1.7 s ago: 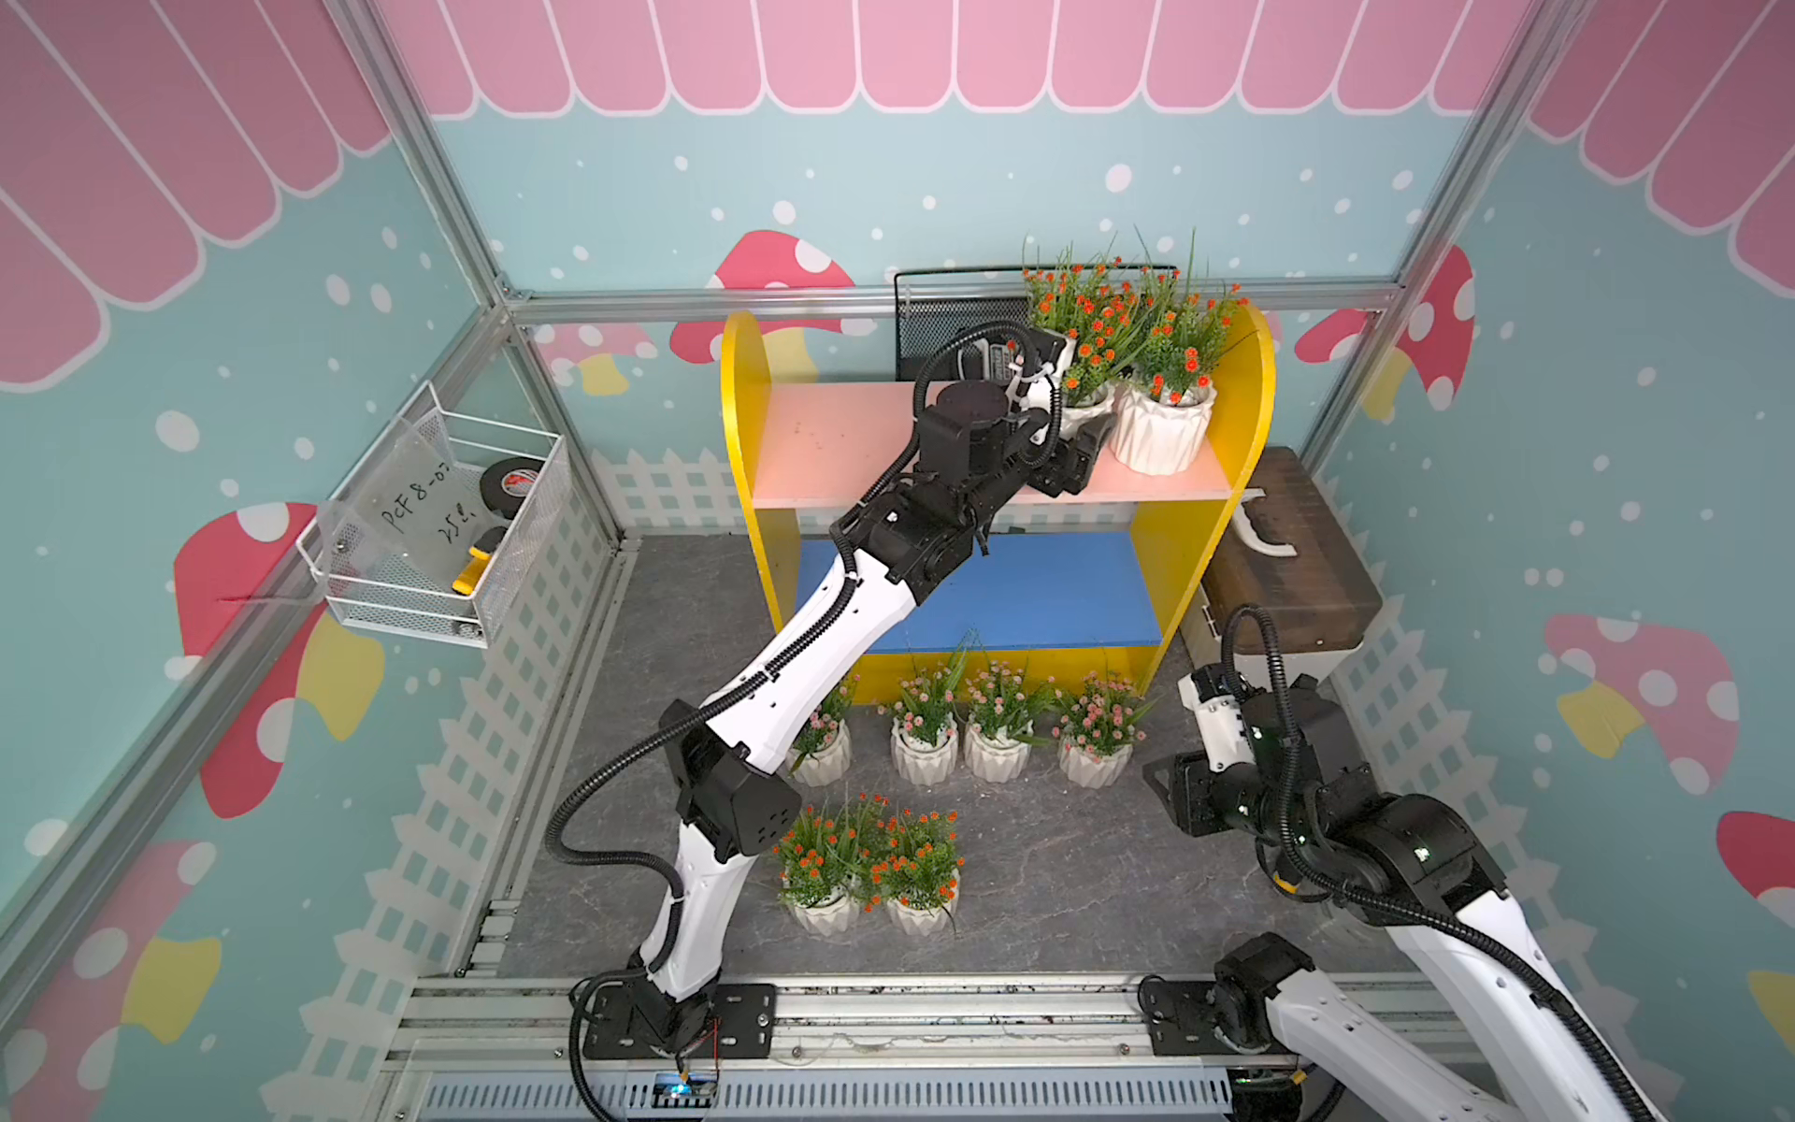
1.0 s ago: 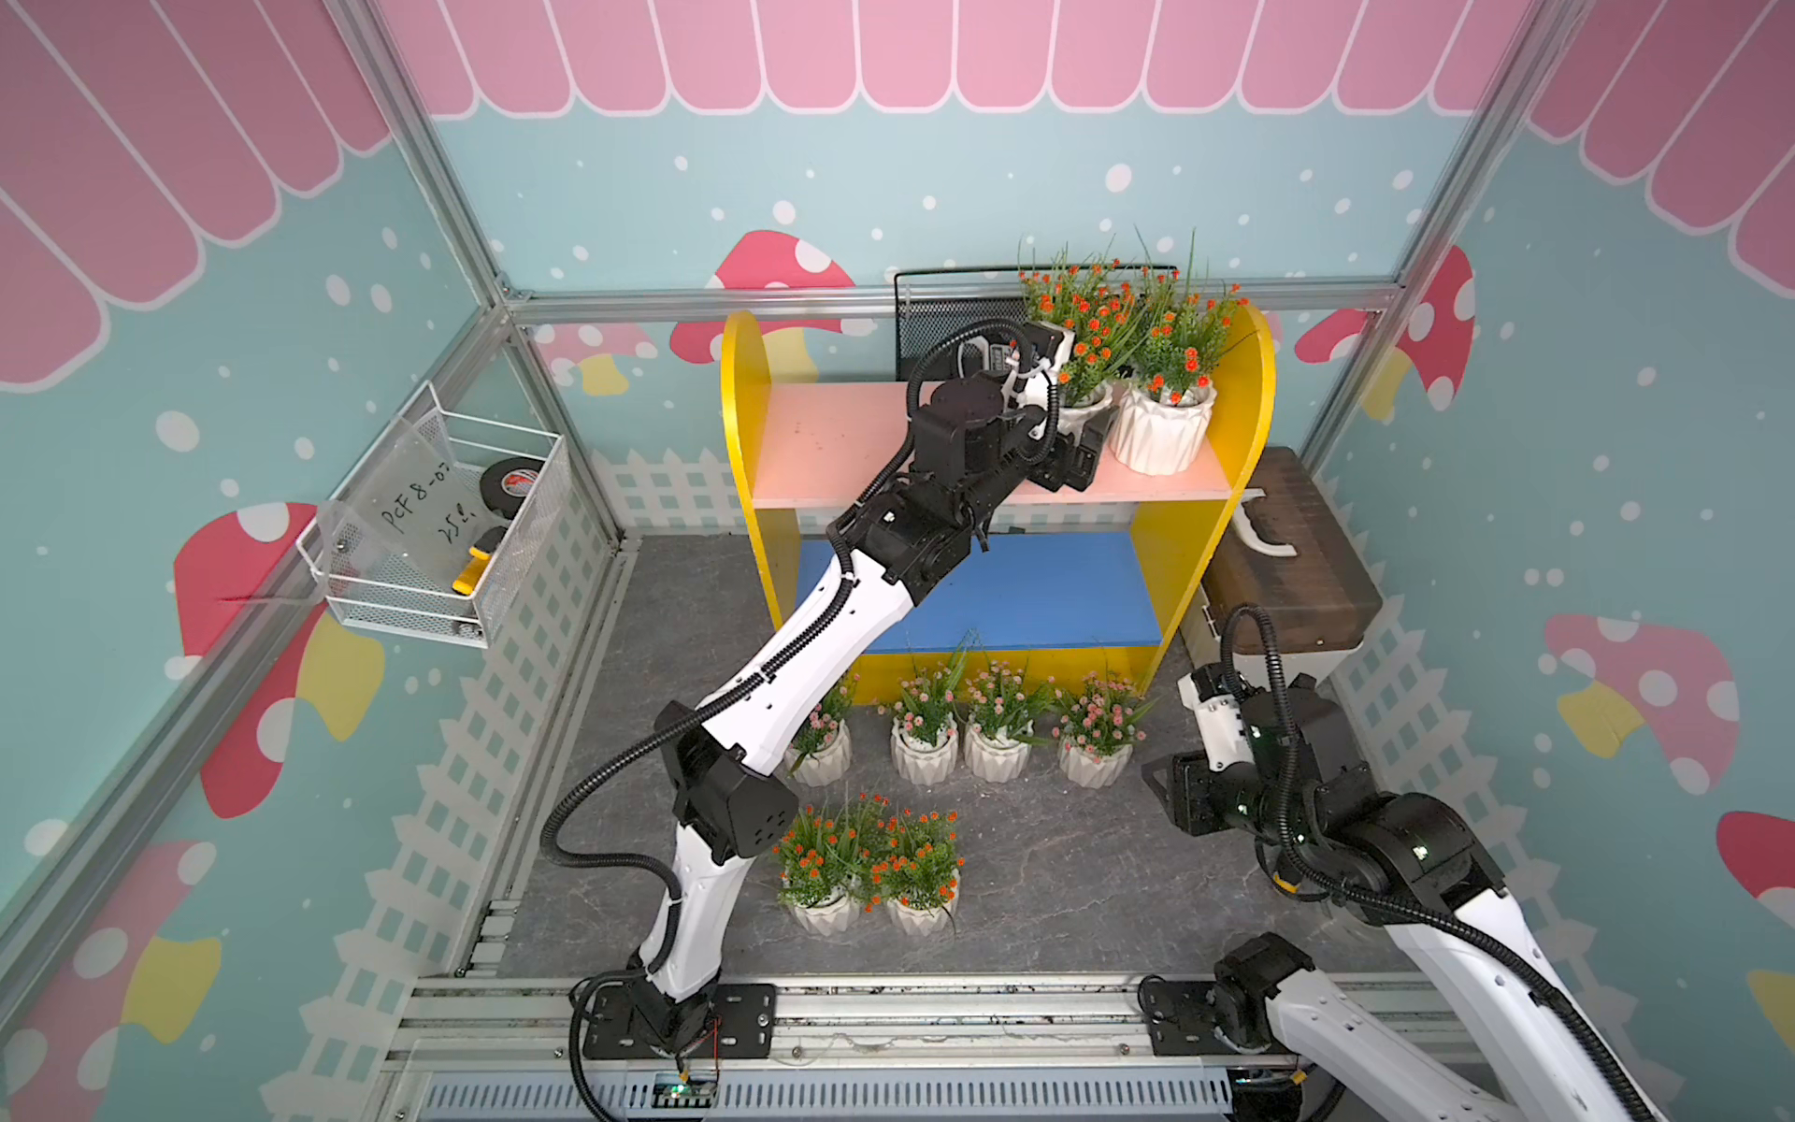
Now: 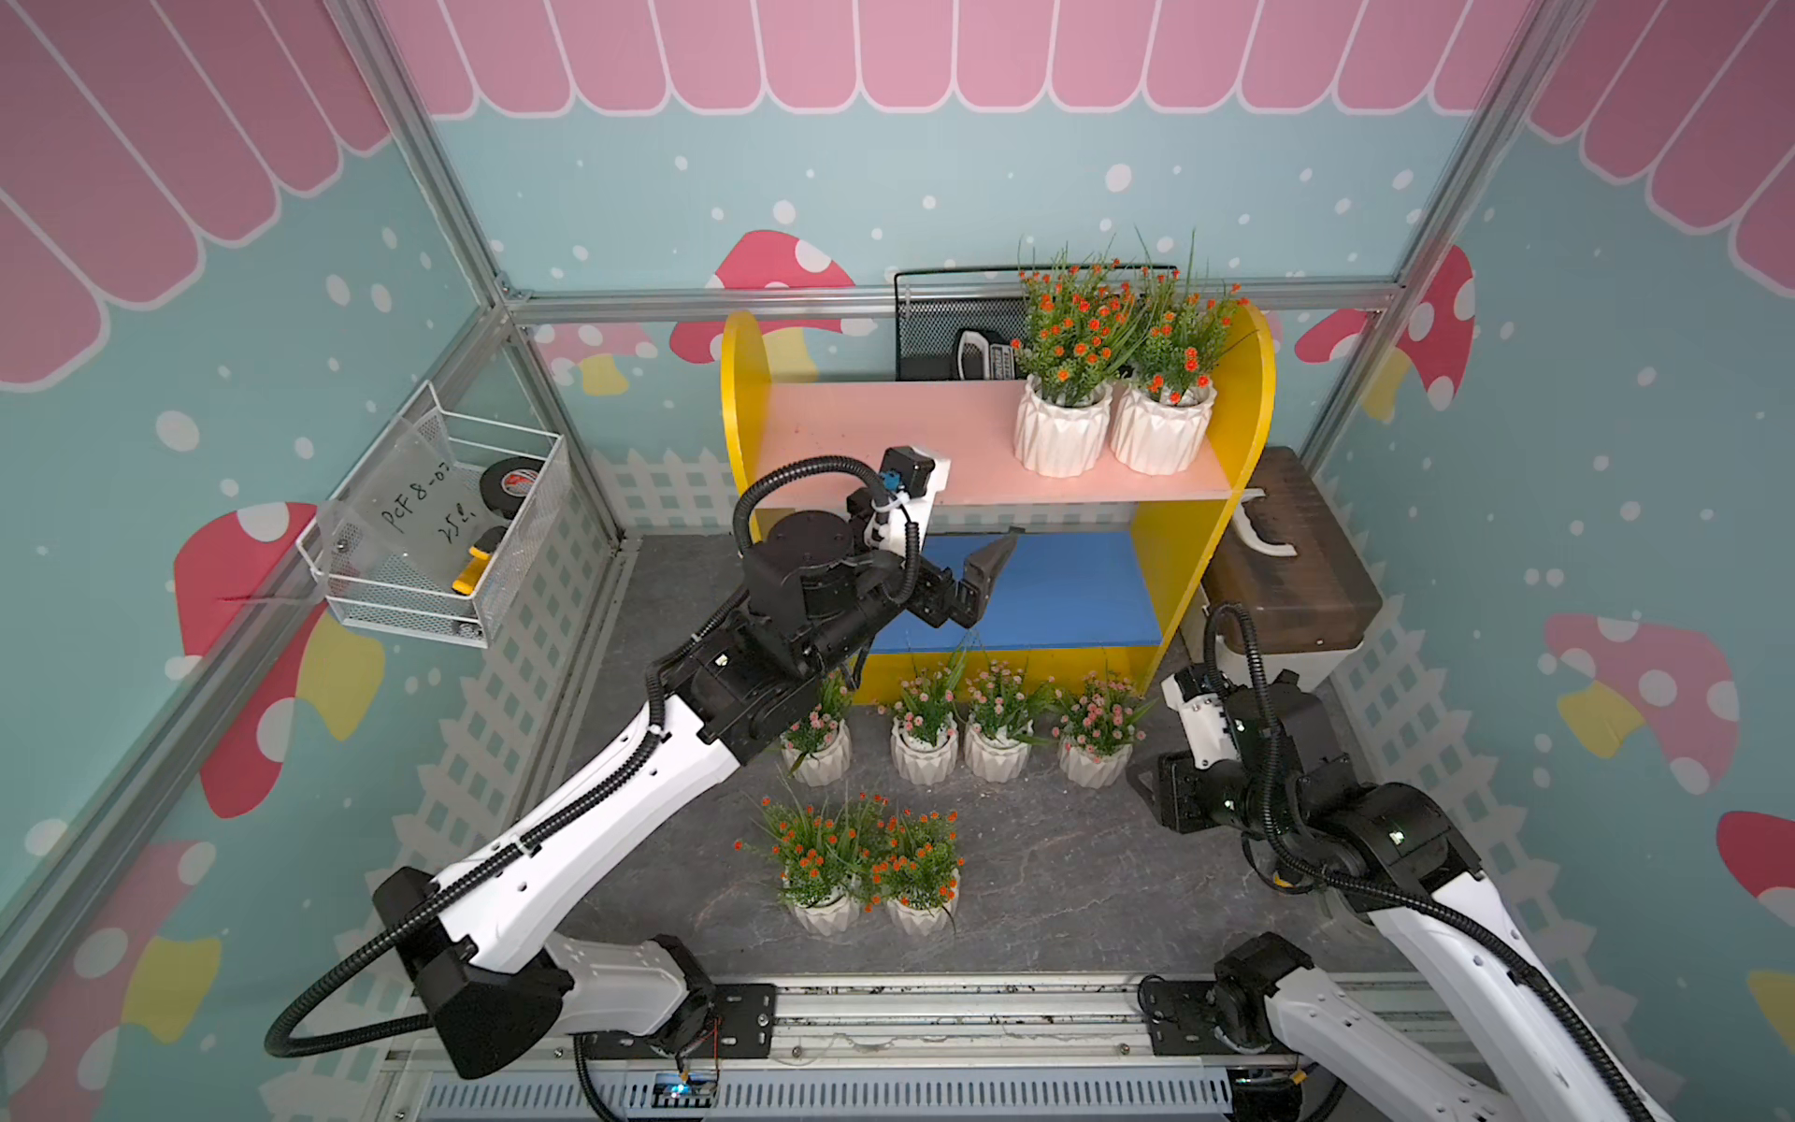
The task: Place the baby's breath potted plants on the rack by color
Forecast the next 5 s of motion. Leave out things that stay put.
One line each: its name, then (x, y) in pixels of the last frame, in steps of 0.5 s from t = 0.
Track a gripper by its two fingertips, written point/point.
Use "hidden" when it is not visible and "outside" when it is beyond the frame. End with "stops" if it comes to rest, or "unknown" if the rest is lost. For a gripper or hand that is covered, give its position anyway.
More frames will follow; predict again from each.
orange-flowered plant in white pot: (917, 872) (917, 872) (917, 872) (917, 872) (917, 872) (917, 872) (915, 871) (935, 861) (1002, 836) (1028, 819) (1024, 792)
robot's left gripper: (930, 495)/(1010, 543) (884, 634)/(958, 680) (852, 707)/(921, 750) (845, 711)/(914, 753) (839, 718)/(908, 758) (838, 718)/(907, 757) (837, 718)/(907, 757) (837, 718)/(907, 758) (853, 718)/(922, 759) (886, 727)/(948, 777) (915, 743)/(969, 806)
robot's right gripper: (1128, 774)/(1163, 767) (1076, 813)/(1104, 804) (1006, 843)/(1031, 831) (970, 860)/(992, 847) (949, 855)/(967, 844) (941, 861)/(956, 852) (934, 859)/(945, 852) (964, 844)/(971, 841) (1037, 824)/(1043, 822) (1062, 811)/(1069, 809) (1056, 743)/(1062, 741)

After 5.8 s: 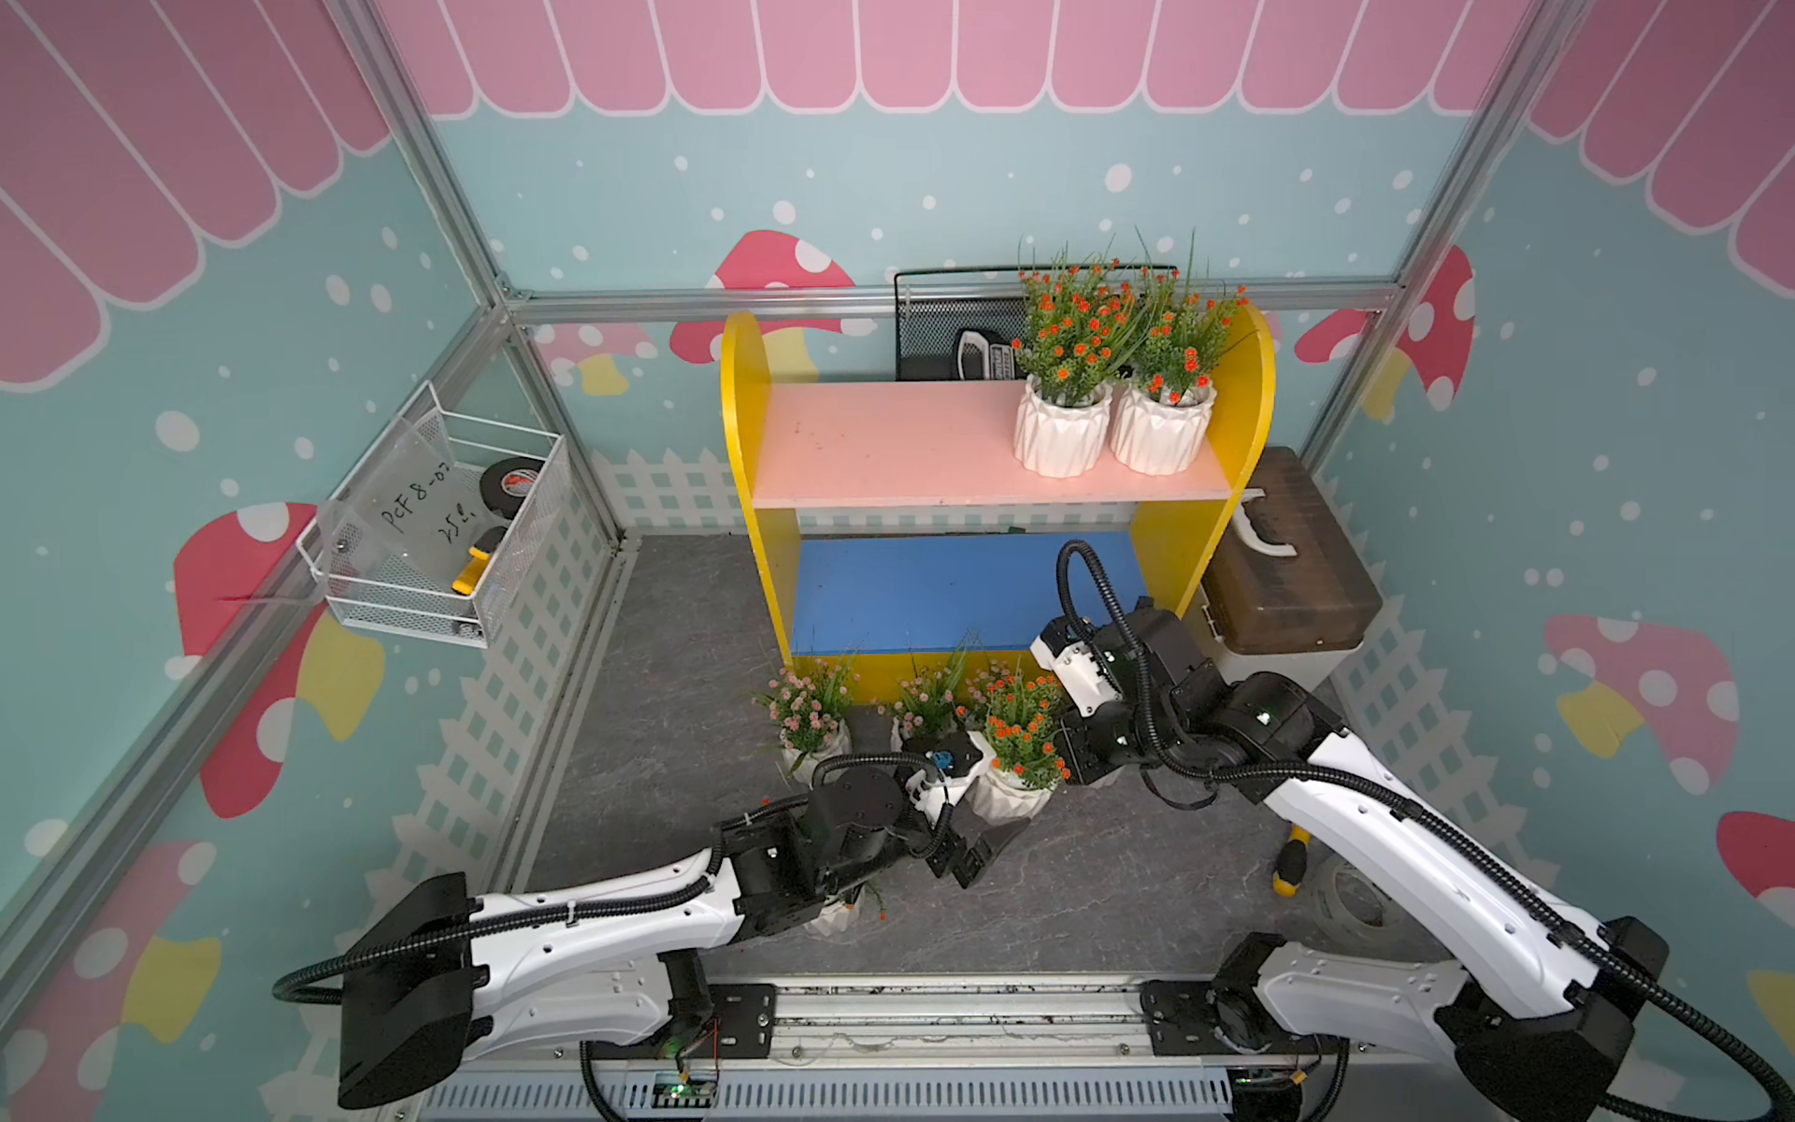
orange-flowered plant in white pot: (1018, 749) (1015, 746) (1011, 742) (1006, 735) (1001, 687) (986, 572) (968, 463) (963, 392) (975, 372) stops
robot's left gripper: (973, 750)/(1025, 821) (987, 741)/(1042, 810) (987, 742)/(1035, 802) (977, 738)/(1027, 797) (968, 697)/(1026, 752) (945, 589)/(1017, 634) (928, 493)/(1006, 531) (914, 418)/(990, 447) (932, 392)/(1004, 418) stops
robot's right gripper: (1035, 741)/(1041, 738) (1029, 740)/(1035, 737) (1025, 738)/(1031, 735) (1037, 718)/(1061, 708) (1086, 749)/(1116, 742) (1089, 775)/(1118, 768) (1093, 778)/(1122, 770) (1098, 780)/(1127, 771) (1109, 788)/(1139, 779) stops

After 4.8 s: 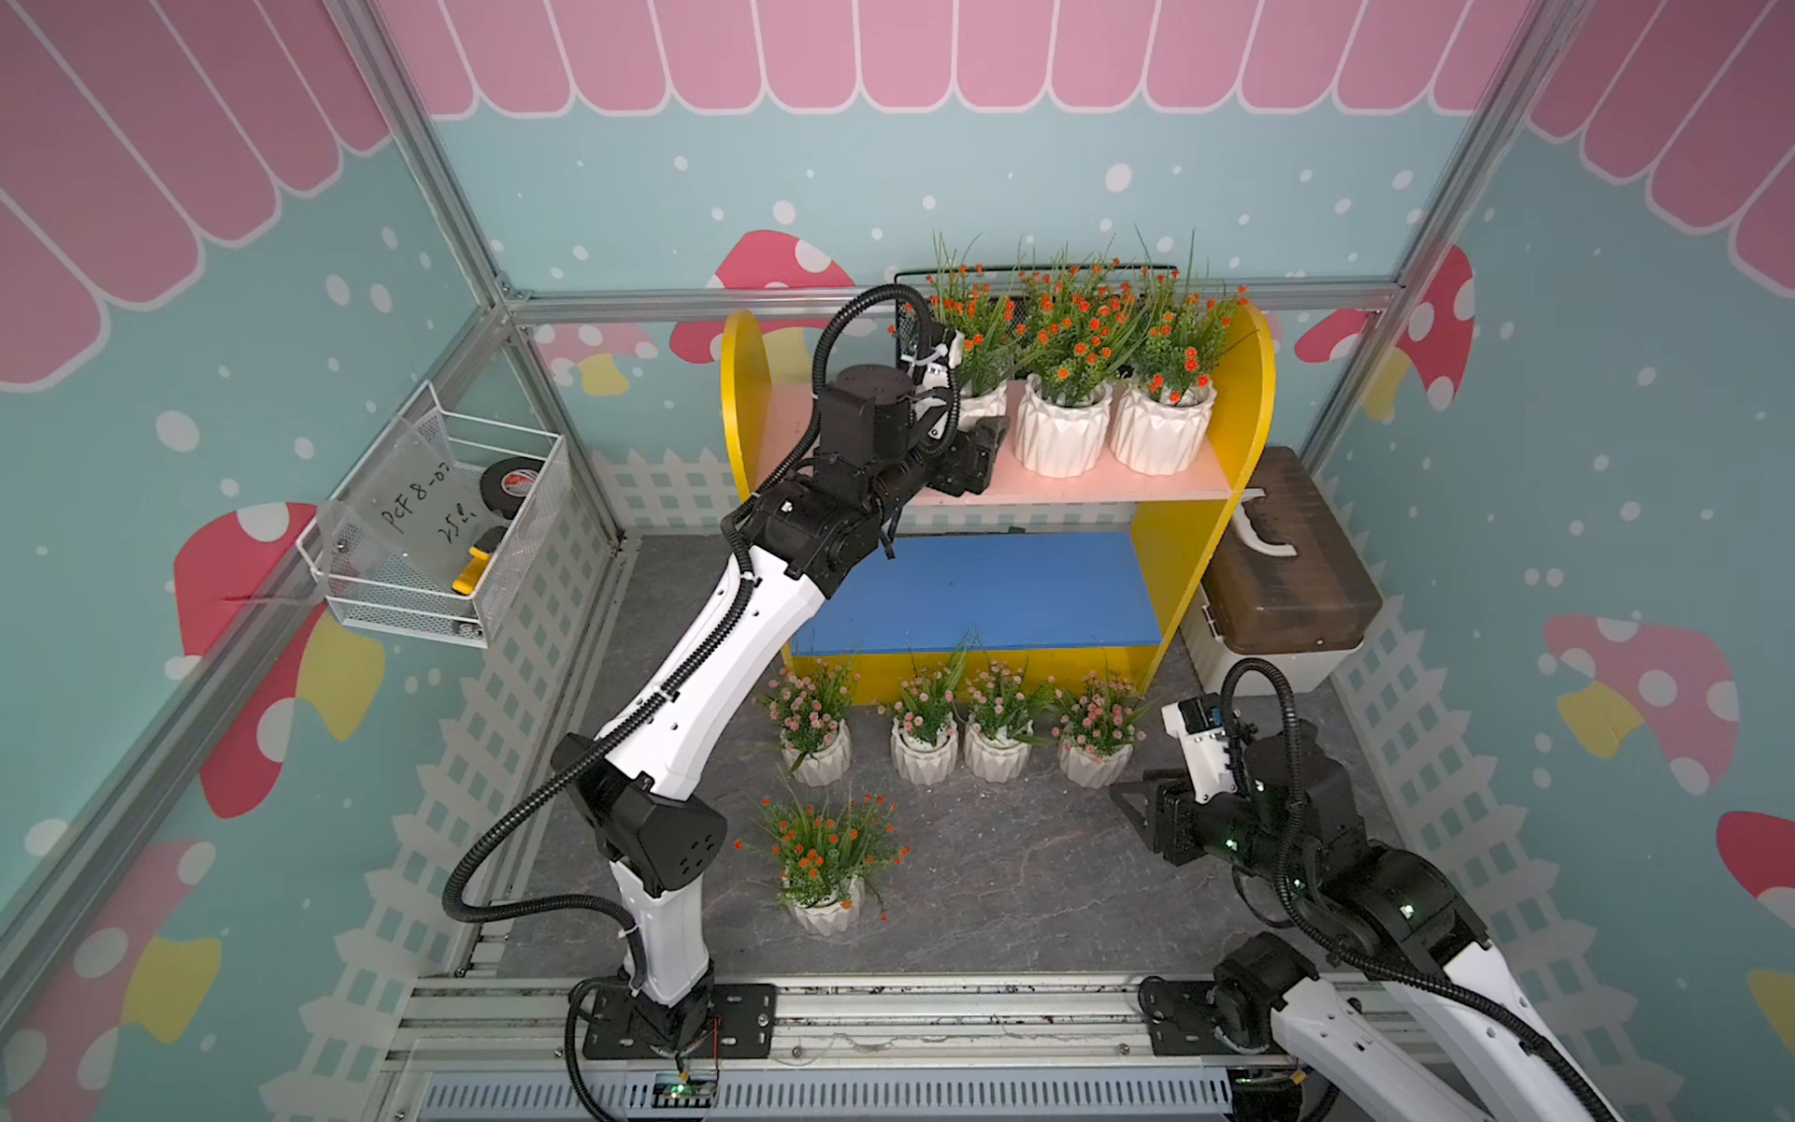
robot's left gripper: (926, 399)/(997, 422) (928, 404)/(997, 427) (919, 388)/(1001, 413) (901, 411)/(983, 438) (899, 483)/(984, 522) (873, 613)/(950, 652) (806, 685)/(883, 710) (777, 697)/(857, 715) stops
robot's right gripper: (1112, 789)/(1142, 780) (1112, 788)/(1142, 780) (1109, 789)/(1141, 780) (1105, 789)/(1137, 780) (1089, 784)/(1120, 776) (1055, 798)/(1081, 788) (985, 834)/(1008, 818) (928, 886)/(950, 869) (863, 906)/(882, 888) (845, 899)/(864, 880) (840, 875)/(857, 861)

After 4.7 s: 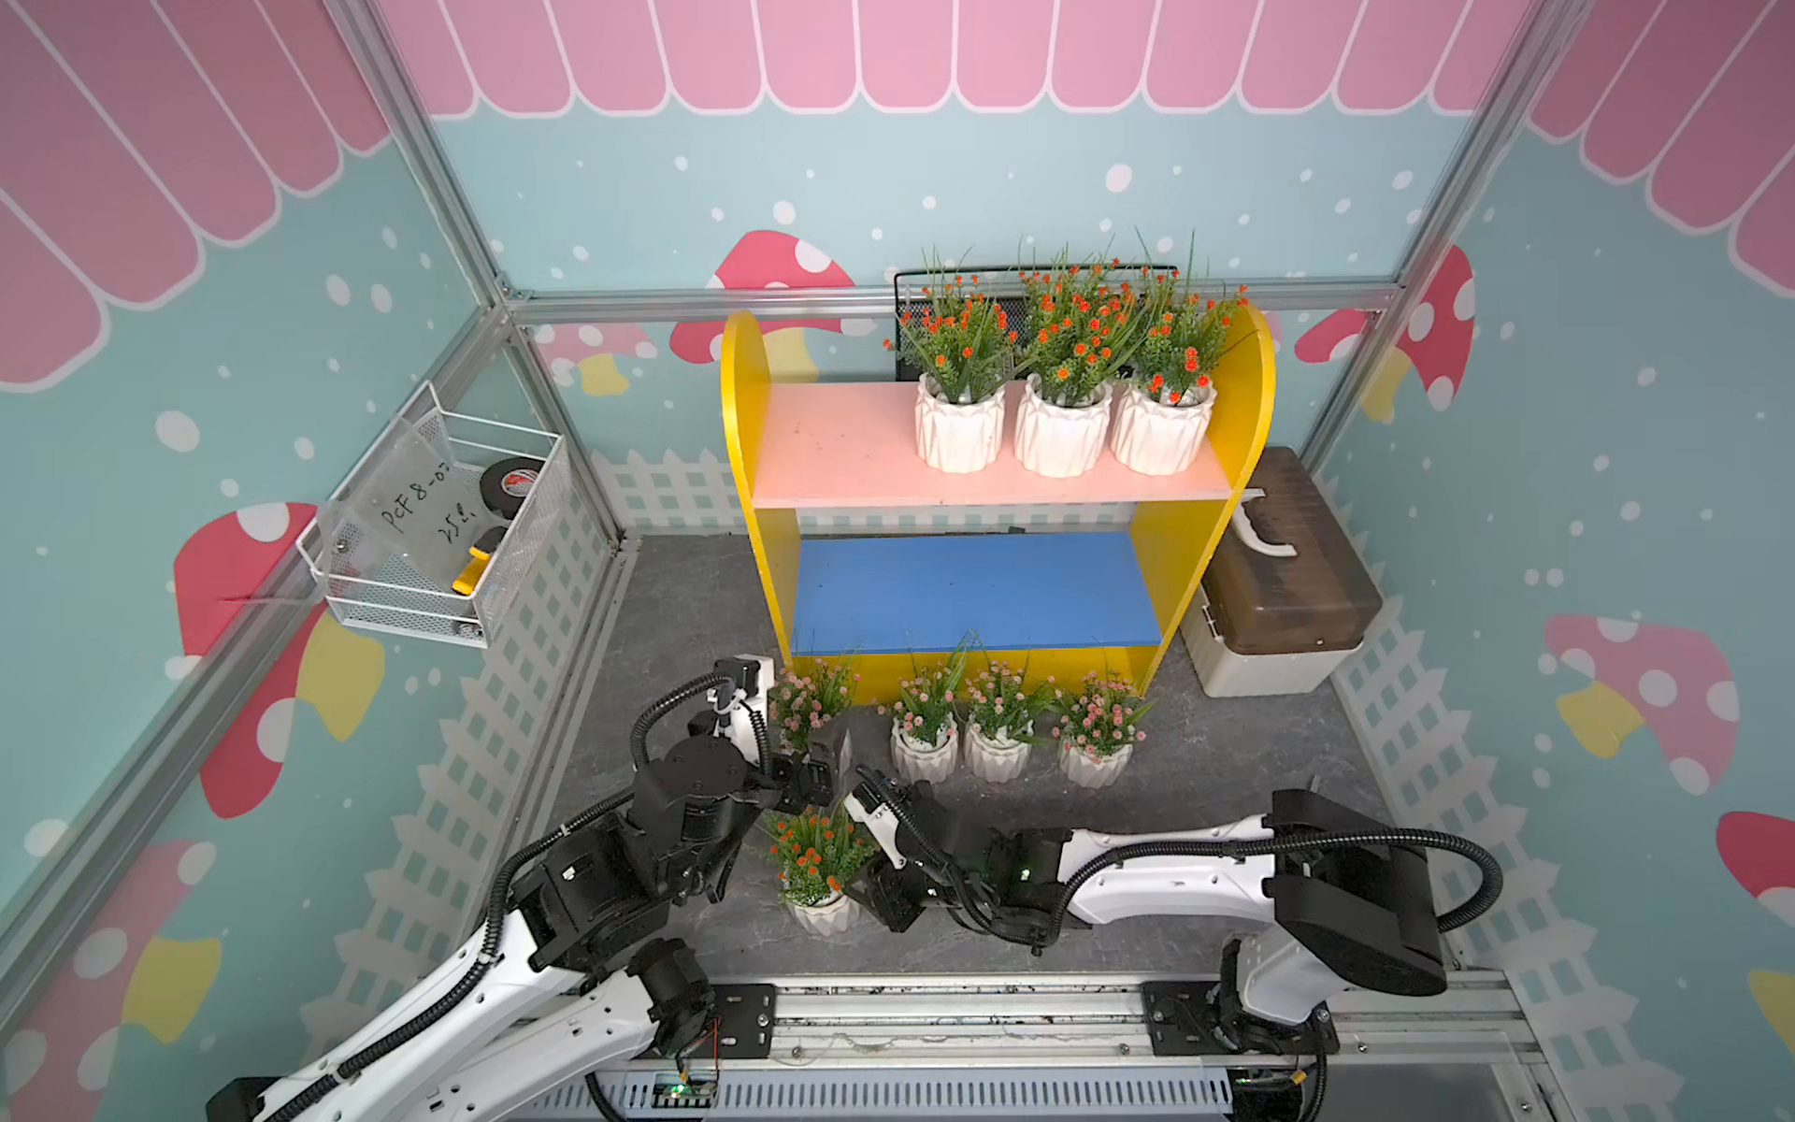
orange-flowered plant in white pot: (822, 867) (819, 867) (825, 870) (862, 855) (889, 844) (887, 844) (886, 844) (891, 849) (895, 847) (898, 845) (943, 807)
robot's left gripper: (763, 704)/(844, 720) (762, 703)/(843, 719) (758, 702)/(840, 716) (761, 703)/(843, 718) (766, 703)/(847, 718) (766, 703)/(847, 718) (766, 703)/(848, 718) (767, 703)/(848, 718) (767, 704)/(848, 720) (769, 704)/(850, 720) (801, 698)/(878, 722)
robot's right gripper: (842, 885)/(861, 868) (837, 869)/(851, 858) (853, 854)/(860, 848) (908, 835)/(918, 826) (928, 840)/(944, 827) (926, 848)/(940, 838) (914, 848)/(928, 839) (914, 838)/(920, 834) (920, 835)/(928, 828) (919, 834)/(924, 830) (972, 804)/(977, 801)

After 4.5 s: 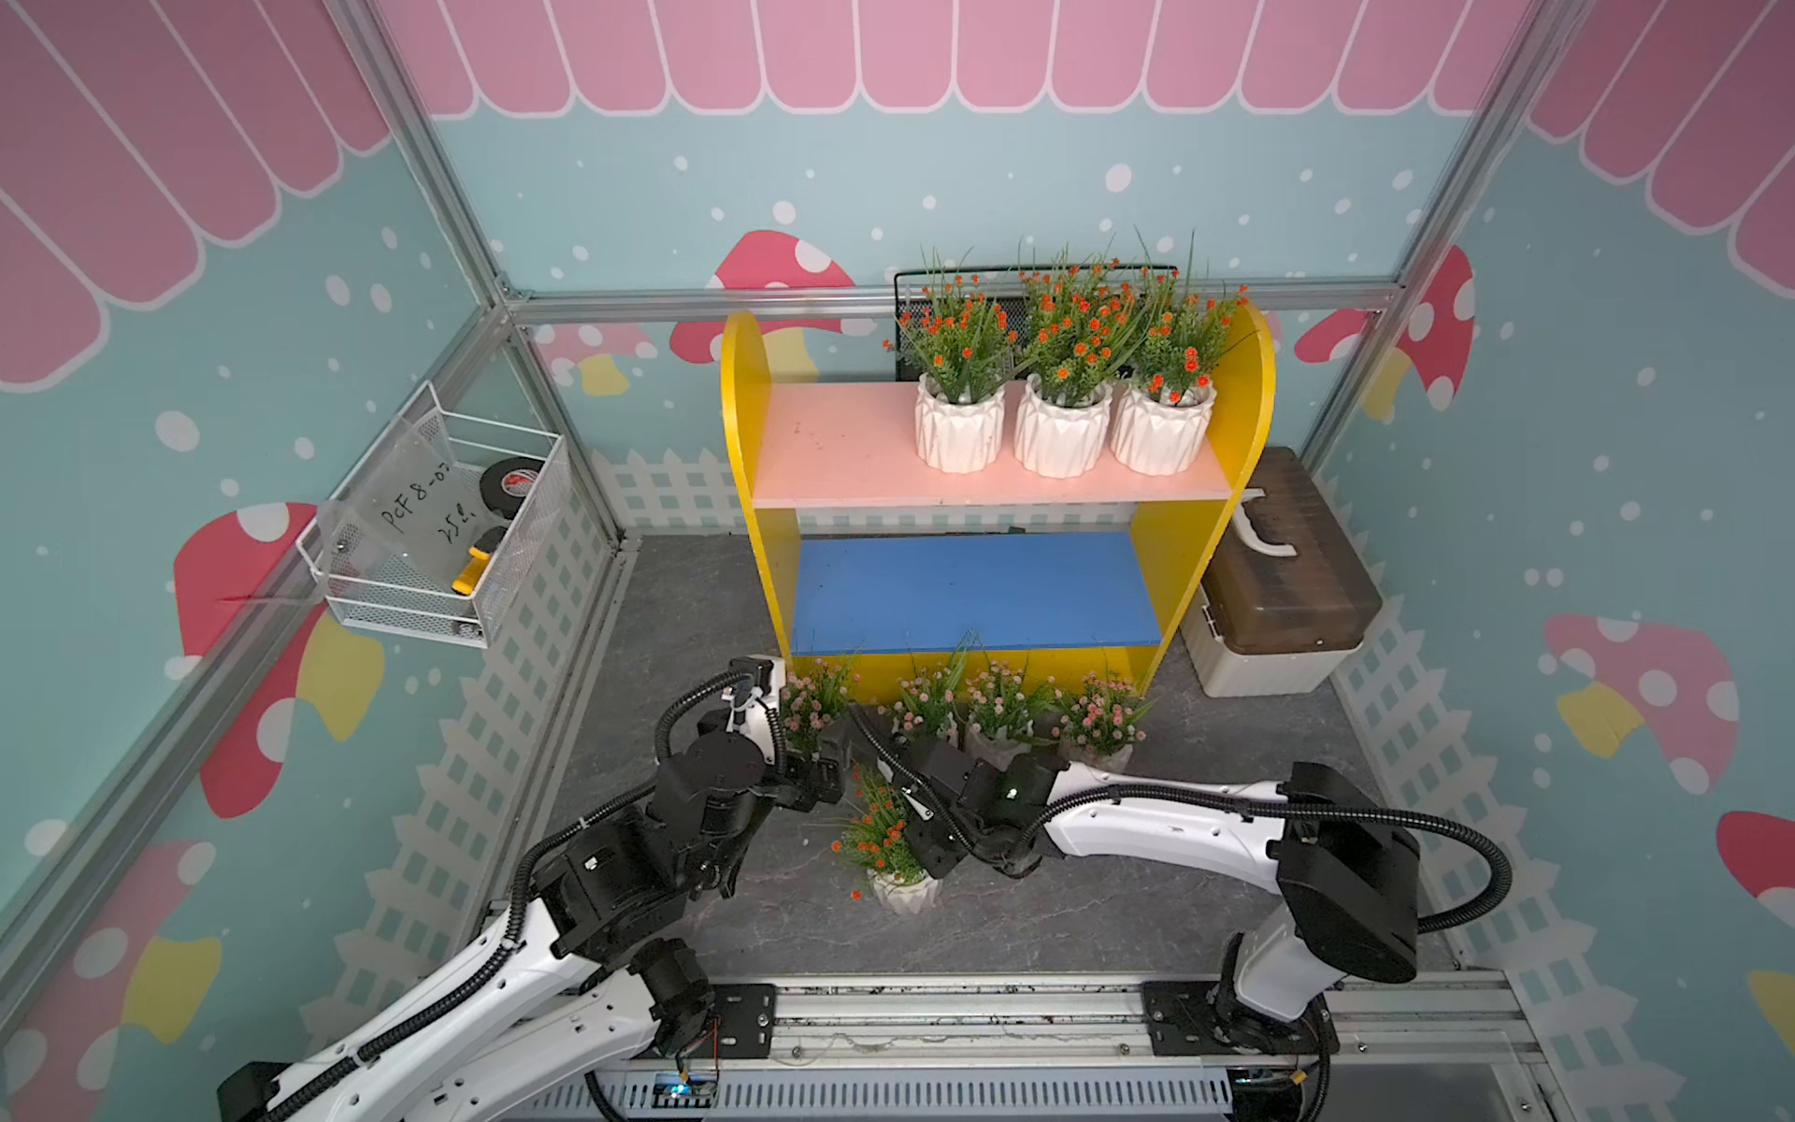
orange-flowered plant in white pot: (895, 847) (940, 809) (985, 772) (1008, 746) (997, 739) (992, 738) (988, 738) (983, 738) (970, 706) (938, 604) (878, 486)
robot's left gripper: (768, 704)/(849, 720) (797, 698)/(875, 720) (856, 724)/(920, 767) (922, 750)/(974, 819) (951, 752)/(1003, 823) (964, 744)/(1020, 813) (962, 742)/(1015, 802) (953, 742)/(1008, 799) (931, 722)/(991, 775) (899, 624)/(973, 665) (849, 520)/(935, 549)
robot's right gripper: (919, 834)/(924, 830) (968, 806)/(973, 803) (1020, 756)/(1024, 753) (1031, 732)/(1035, 728) (1013, 734)/(1018, 731) (1009, 734)/(1013, 731) (1001, 731)/(1005, 729) (1005, 715)/(1022, 704) (1055, 713)/(1082, 701) (1072, 751)/(1101, 742) (1079, 756)/(1108, 747)

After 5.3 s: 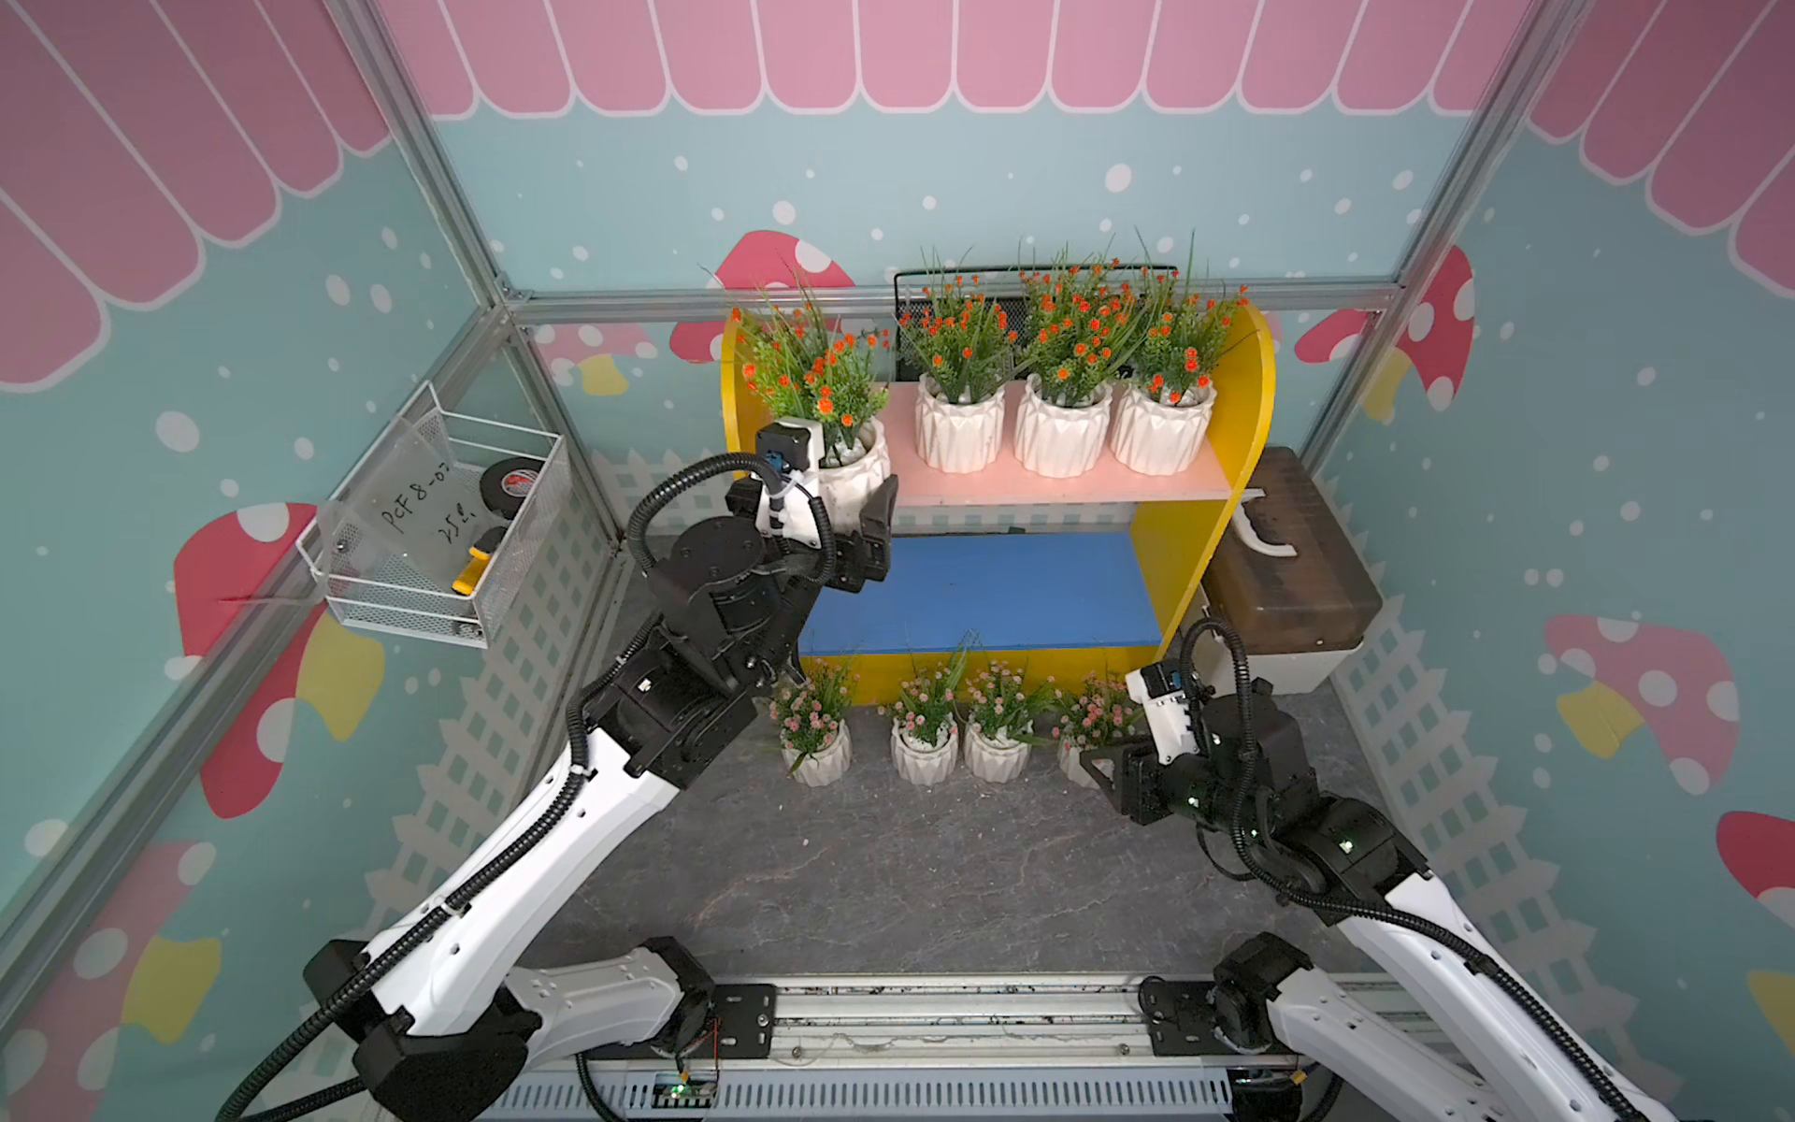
orange-flowered plant in white pot: (830, 421) (844, 387) stops
robot's left gripper: (801, 463)/(889, 482) (812, 434)/(893, 449) (810, 415)/(889, 428) (817, 413)/(894, 426) (811, 406)/(897, 420) (786, 393)/(879, 406) (774, 424)/(870, 441) (870, 558)/(953, 595) (890, 644)/(962, 672) stops
robot's right gripper: (1082, 756)/(1111, 747) (1092, 761)/(1123, 751) (1096, 764)/(1129, 754) (1099, 768)/(1135, 757) (1099, 767)/(1138, 756) (1113, 760)/(1158, 753) (1143, 728)/(1192, 728) (1183, 697)/(1226, 708) (1165, 731)/(1188, 739) (1140, 735)/(1161, 740) (1125, 729)/(1140, 732)

